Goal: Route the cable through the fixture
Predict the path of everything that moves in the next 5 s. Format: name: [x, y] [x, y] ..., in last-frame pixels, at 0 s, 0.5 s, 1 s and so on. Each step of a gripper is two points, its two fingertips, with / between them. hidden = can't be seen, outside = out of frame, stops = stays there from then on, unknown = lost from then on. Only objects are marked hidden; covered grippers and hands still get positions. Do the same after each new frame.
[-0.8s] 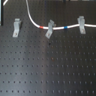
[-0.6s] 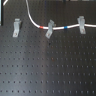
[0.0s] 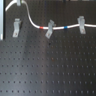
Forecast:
white cable with colored bands: [42, 28] [43, 28] [44, 28] [45, 28] [45, 28] [44, 27] [44, 27] [44, 27] [45, 28] [46, 28] [47, 28]
robot gripper: [19, 6]/[19, 4] [14, 14]/[15, 13] [13, 18]/[14, 17] [12, 22]/[13, 20] [12, 25]/[13, 23] [13, 27]/[13, 25] [13, 28]/[13, 26] [12, 29]/[12, 27] [12, 28]/[12, 27] [10, 28]/[10, 26] [9, 27]/[9, 25]

